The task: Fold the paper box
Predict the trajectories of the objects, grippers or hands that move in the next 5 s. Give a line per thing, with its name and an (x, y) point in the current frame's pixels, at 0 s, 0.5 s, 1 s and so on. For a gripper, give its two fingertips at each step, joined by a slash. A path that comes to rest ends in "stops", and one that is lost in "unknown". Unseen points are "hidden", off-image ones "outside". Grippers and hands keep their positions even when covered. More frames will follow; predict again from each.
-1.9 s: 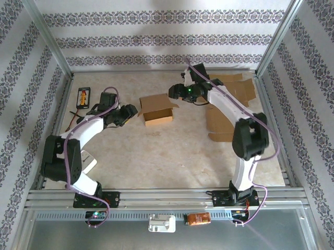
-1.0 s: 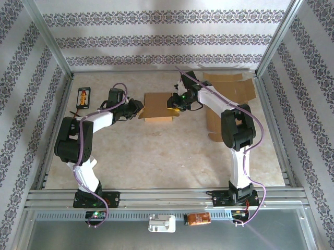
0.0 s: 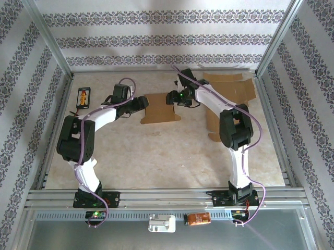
brown cardboard box: (160, 109) (160, 109) (163, 108) (166, 106) (169, 105) (171, 107) (172, 108) (172, 106) (172, 105) (173, 105) (175, 102)
robot's left gripper: (140, 106)/(147, 103) (141, 113)/(147, 110) (143, 108)/(149, 101) (153, 103)/(158, 97) (154, 102)/(156, 99) (154, 99)/(157, 96) (149, 108)/(159, 102) (149, 108)/(158, 101) (153, 108)/(160, 100) (153, 107)/(161, 100) (151, 108)/(160, 102)
robot's right gripper: (169, 103)/(178, 105) (171, 109)/(175, 110) (178, 106)/(180, 108) (180, 106)/(182, 108) (179, 106)/(183, 110) (179, 97)/(192, 97) (182, 106)/(193, 110) (182, 105)/(185, 107) (185, 104)/(187, 106) (188, 103)/(190, 106) (190, 103)/(190, 103)

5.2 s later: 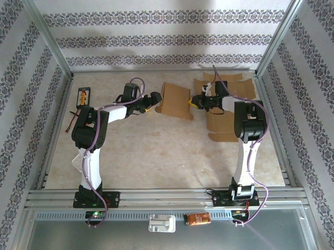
brown cardboard box: (175, 102) (176, 100) (173, 100) (159, 104) (152, 106) (153, 107) (157, 111) (163, 120) (163, 122) stops
robot's left gripper: (152, 106)/(162, 99) (162, 103)/(169, 95) (165, 100)/(169, 95) (151, 106)/(155, 99) (143, 110)/(146, 101) (142, 109)/(145, 101) (110, 89)/(118, 77) (114, 96)/(129, 99) (119, 103)/(133, 105) (123, 104)/(135, 106) (133, 111)/(146, 115)
robot's right gripper: (190, 103)/(190, 103) (190, 103)/(190, 103) (191, 102)/(195, 106) (162, 105)/(172, 93) (156, 119)/(161, 102) (155, 112)/(157, 105) (168, 111)/(168, 104) (166, 124)/(165, 118) (164, 126)/(164, 116) (162, 114)/(165, 102) (182, 113)/(192, 109)

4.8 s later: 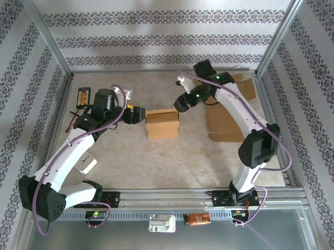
robot's left gripper: (132, 108)/(145, 111) (133, 115)/(144, 119) (139, 118)/(142, 119) (142, 117)/(142, 117) (144, 118)/(144, 118) (144, 118)/(144, 118) (144, 119)/(144, 119) (144, 119)/(144, 119) (145, 119)/(145, 119) (145, 123)/(145, 123) (142, 126)/(146, 126)
robot's right gripper: (175, 108)/(183, 102) (181, 111)/(186, 109) (179, 110)/(181, 110) (178, 111)/(179, 111) (178, 113)/(179, 113) (177, 112)/(178, 112) (177, 112)/(177, 112) (179, 114)/(179, 114) (178, 115)/(178, 115) (178, 117)/(178, 117) (179, 121)/(183, 122)

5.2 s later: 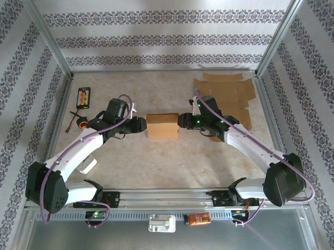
robot's left gripper: (141, 126)/(147, 125) (135, 118)/(141, 116) (141, 116)/(146, 112) (146, 115)/(147, 114) (146, 115)/(148, 113) (143, 118)/(147, 116) (136, 123)/(142, 117) (142, 124)/(146, 118) (146, 126)/(148, 123) (144, 126)/(150, 121) (146, 129)/(152, 121)
robot's right gripper: (179, 121)/(184, 121) (183, 109)/(190, 113) (178, 113)/(182, 115) (178, 115)/(180, 116) (177, 114)/(179, 114) (176, 113)/(178, 114) (175, 112)/(178, 113) (175, 112)/(177, 113) (175, 112)/(177, 112) (176, 111)/(182, 113) (176, 114)/(182, 117)

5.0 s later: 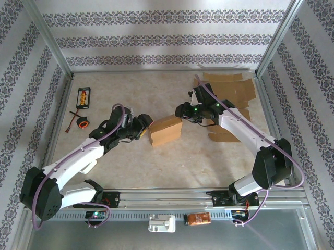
brown cardboard box: (165, 130) (167, 129) (168, 128) (168, 128) (171, 134) (175, 151) (179, 159) (155, 130) (128, 109) (123, 106) (123, 106)
robot's left gripper: (146, 129)/(152, 121) (150, 127)/(152, 123) (151, 126)/(152, 124) (148, 128)/(152, 124) (152, 128)/(155, 126) (145, 148)/(154, 144) (157, 157)/(165, 154) (146, 129)/(149, 126) (110, 104)/(115, 98) (104, 93)/(114, 84) (178, 110)/(191, 110)
robot's right gripper: (176, 114)/(182, 117) (178, 115)/(181, 116) (180, 116)/(184, 117) (181, 117)/(186, 117) (182, 117)/(186, 117) (199, 146)/(208, 149) (186, 156)/(197, 158) (167, 131)/(173, 134) (130, 100)/(138, 103) (173, 72)/(190, 76) (237, 82)/(254, 87)

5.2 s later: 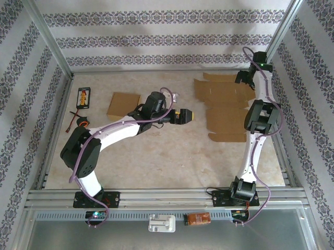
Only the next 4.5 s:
brown cardboard box: (124, 107) (124, 107) (125, 108) (126, 107) (128, 104) (118, 103) stops
flat cardboard box blank: (226, 106) (208, 106) (190, 106) (180, 118) (180, 121) (184, 120) (184, 121) (184, 121) (181, 120) (180, 119)
robot's left gripper: (180, 115)/(193, 116) (174, 114)/(187, 115) (149, 98)/(162, 93) (138, 99)/(152, 95) (139, 94)/(154, 95) (135, 88)/(150, 87) (156, 94)/(167, 92) (163, 93)/(165, 92) (166, 91)/(166, 91) (167, 83)/(167, 83)
robot's right gripper: (241, 82)/(257, 87) (244, 88)/(249, 90) (222, 82)/(222, 82) (203, 93)/(203, 93) (205, 94)/(205, 94) (208, 94)/(208, 94) (208, 94)/(208, 94) (207, 94)/(208, 94) (205, 91)/(212, 93) (192, 92)/(205, 78)

